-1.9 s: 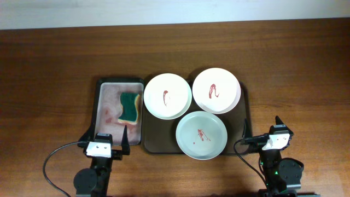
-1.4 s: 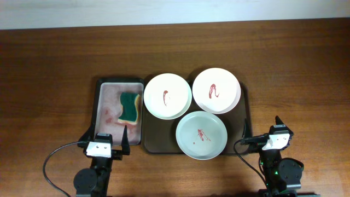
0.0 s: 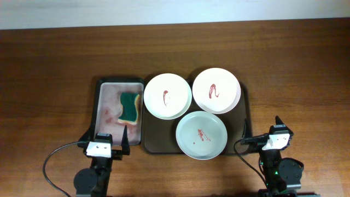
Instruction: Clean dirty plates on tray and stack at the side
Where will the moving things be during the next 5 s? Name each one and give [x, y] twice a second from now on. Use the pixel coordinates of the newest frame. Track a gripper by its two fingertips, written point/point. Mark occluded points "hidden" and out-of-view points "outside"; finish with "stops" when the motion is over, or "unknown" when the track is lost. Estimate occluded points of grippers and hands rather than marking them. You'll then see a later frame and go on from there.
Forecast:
robot's left gripper: [95, 124]/[125, 127] [95, 124]/[125, 127] [95, 124]/[125, 127] [95, 124]/[125, 127] [94, 124]/[124, 127] [91, 116]/[122, 119] [102, 110]/[130, 115] [106, 97]/[134, 103] [115, 100]/[136, 102] [122, 110]/[137, 111] [131, 113]/[134, 113]
robot's right gripper: [246, 119]/[275, 117] [246, 119]/[275, 117] [246, 119]/[275, 117] [246, 119]/[275, 117] [245, 120]/[275, 117] [247, 117]/[276, 115] [240, 116]/[267, 115] [231, 116]/[256, 114] stops

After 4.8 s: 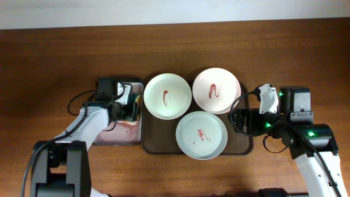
robot's left gripper: [124, 110]/[138, 111] [129, 114]/[133, 114] [120, 102]/[140, 105] [130, 102]/[131, 102] [120, 102]/[137, 104] [123, 108]/[136, 109] [130, 111]/[130, 111] [130, 113]/[130, 113] [130, 113]/[130, 113] [130, 113]/[130, 113] [128, 106]/[128, 106]
robot's right gripper: [229, 116]/[253, 115] [229, 116]/[253, 115] [228, 116]/[252, 116] [228, 116]/[252, 116] [228, 117]/[252, 117] [228, 117]/[252, 117] [227, 120]/[251, 121] [221, 131]/[234, 133] [225, 134]/[226, 134] [225, 135]/[227, 136] [221, 137]/[221, 137]

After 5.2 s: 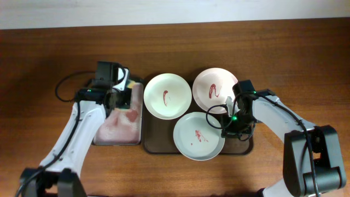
green and yellow sponge: [124, 94] [107, 66] [107, 66] [119, 90] [137, 103] [169, 107] [196, 118] [204, 127] [200, 130] [193, 119] [207, 120]
robot's left gripper: [122, 95]/[122, 95] [106, 74]/[106, 74] [106, 75]/[106, 75] [111, 82]/[111, 82] [131, 107]/[131, 107] [178, 108]/[178, 108] [196, 118]/[196, 118] [206, 128]/[206, 128] [198, 131]/[198, 131] [186, 122]/[186, 122] [208, 122]/[208, 122]

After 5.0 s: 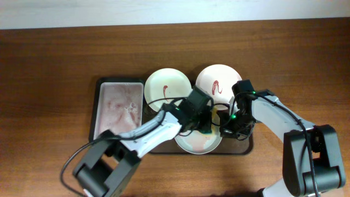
green and yellow sponge: [207, 120] [202, 128] [185, 118] [146, 108] [122, 104] [122, 106] [122, 106] [121, 106] [122, 106] [122, 106] [121, 108]
pale blue plate: [198, 130] [198, 130] [196, 129] [198, 129] [203, 122] [206, 106] [203, 98] [204, 95] [228, 95] [287, 97] [285, 109]
robot's left gripper: [208, 122]/[208, 122] [200, 129]/[200, 129] [183, 118]/[183, 118] [144, 110]/[144, 110] [119, 102]/[119, 102] [117, 105]/[127, 105] [114, 106]/[129, 105] [115, 106]/[129, 105] [122, 106]/[122, 106] [115, 110]/[129, 109] [122, 114]/[122, 114]
robot's right gripper: [222, 136]/[222, 136] [222, 136]/[222, 136] [219, 135]/[227, 137] [222, 135]/[222, 135] [226, 128]/[226, 128] [237, 104]/[237, 104] [226, 99]/[226, 99] [229, 95]/[229, 95] [245, 100]/[245, 100] [302, 116]/[302, 116] [299, 127]/[303, 133]

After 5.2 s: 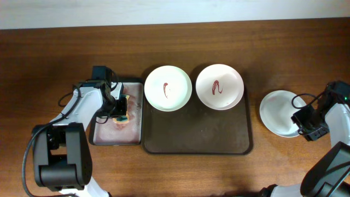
pale green plate: [168, 88] [168, 88] [168, 88] [168, 88] [168, 88] [168, 90] [171, 106] [176, 117] [177, 111] stops
robot's left gripper: [122, 114]/[122, 114] [114, 105]/[127, 104] [115, 103]/[128, 103] [120, 103]/[120, 103] [115, 111]/[127, 110] [116, 111]/[126, 110] [116, 111]/[127, 110] [116, 111]/[127, 110] [116, 111]/[127, 110] [115, 110]/[128, 110] [119, 108]/[127, 107]
robot's right gripper: [294, 123]/[302, 134] [256, 98]/[266, 105] [204, 100]/[215, 100] [189, 101]/[200, 101] [188, 99]/[196, 100] [186, 101]/[190, 101] [193, 103]/[193, 103] [191, 120]/[199, 123] [200, 108]/[200, 108] [200, 113]/[200, 113] [199, 114]/[200, 114]

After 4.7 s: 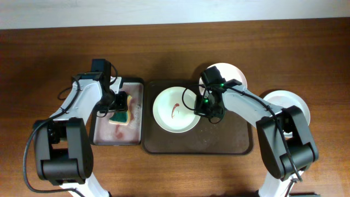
green and yellow sponge: [121, 111] [121, 111] [122, 112] [117, 96] [106, 71] [101, 62] [100, 61] [116, 73] [135, 88] [160, 99] [174, 108]
robot's left gripper: [115, 109]/[127, 108] [120, 108]/[128, 107] [125, 109]/[125, 109] [121, 95]/[121, 95] [104, 74]/[104, 74] [105, 70]/[105, 70] [104, 70]/[104, 70] [112, 81]/[112, 81] [134, 96]/[134, 96] [170, 95]/[170, 95] [182, 109]/[182, 109]

